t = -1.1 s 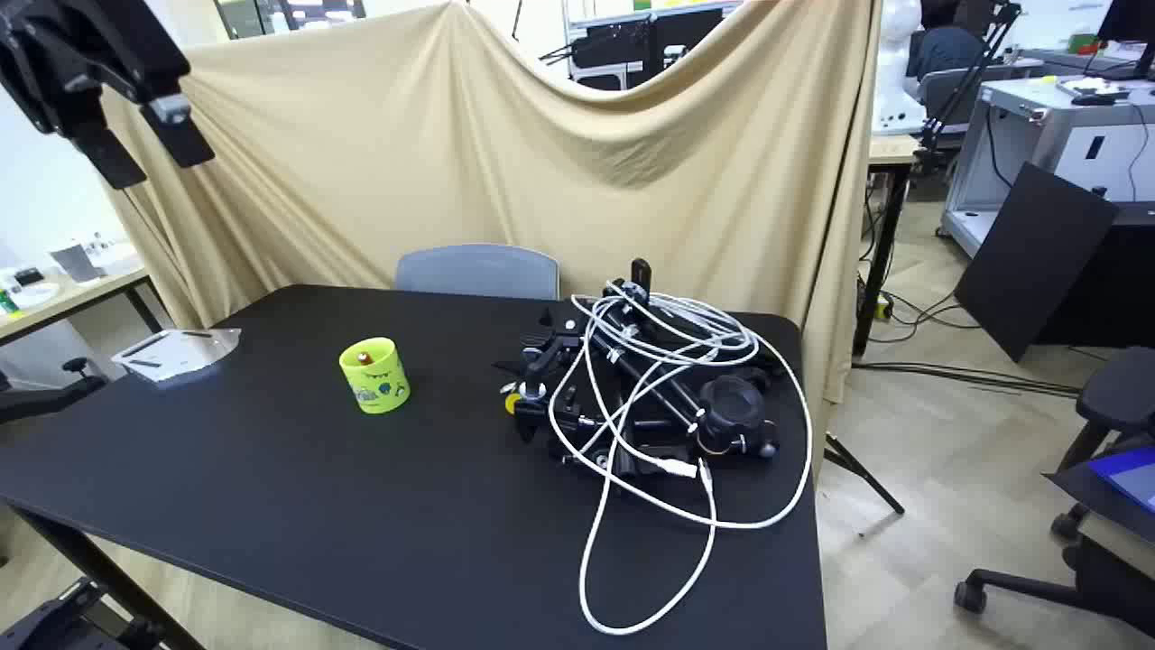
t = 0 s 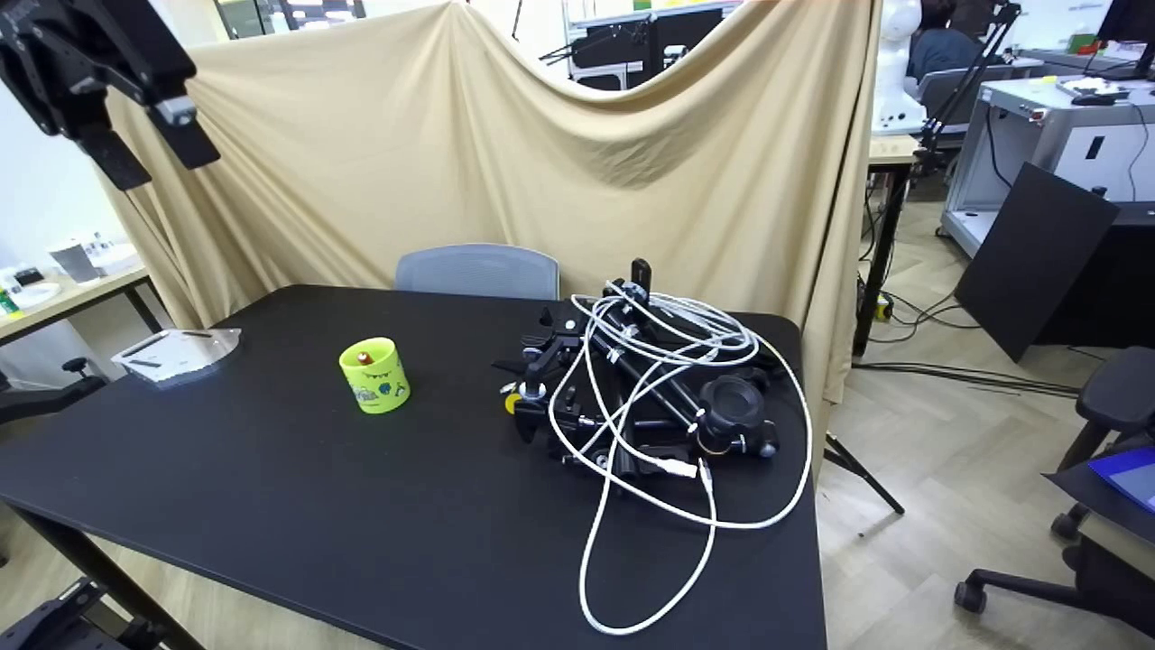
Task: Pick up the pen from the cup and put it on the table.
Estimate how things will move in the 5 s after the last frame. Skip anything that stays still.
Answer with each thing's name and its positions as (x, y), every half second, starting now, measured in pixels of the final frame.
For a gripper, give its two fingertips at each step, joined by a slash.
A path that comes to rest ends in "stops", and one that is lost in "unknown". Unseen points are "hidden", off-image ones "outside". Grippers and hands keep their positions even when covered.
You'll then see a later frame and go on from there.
red and gray pen: (377, 376) (377, 376) (377, 376) (377, 376) (377, 376) (377, 376) (377, 376) (377, 376) (377, 375) (370, 368) (354, 343)
gripper: (204, 163)/(142, 183) (321, 256)/(241, 263) (361, 305)/(298, 306) (329, 311)/(276, 302) (356, 315)/(301, 311) (377, 347)/(323, 347) (376, 347)/(322, 350) (375, 354)/(336, 356) (369, 358)/(357, 359) (365, 351)/(353, 351) (342, 325)/(328, 326)

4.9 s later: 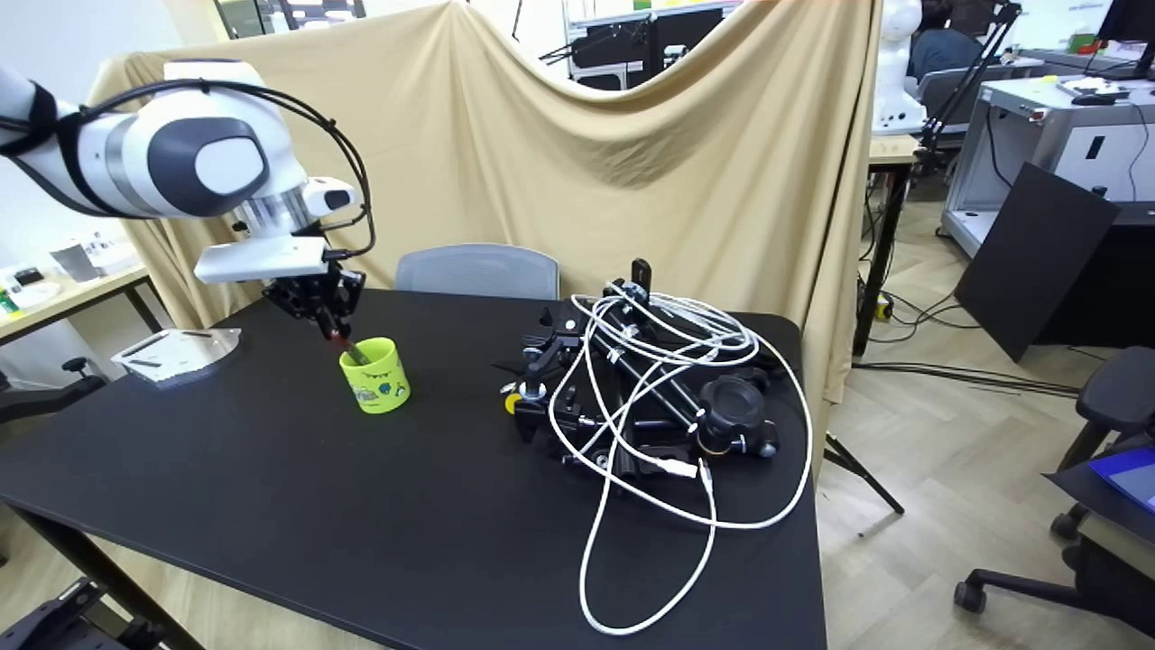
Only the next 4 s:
red and gray pen: (356, 354) (350, 312) (365, 308) (389, 337) (411, 374) (420, 400) stops
gripper: (348, 334)/(335, 336) (335, 289)/(321, 292) (350, 279)/(336, 283) (385, 319)/(372, 321) (406, 361)/(393, 362) (413, 390)/(401, 391) (412, 387)/(400, 390) (412, 377)/(401, 378) (418, 388)/(400, 388)

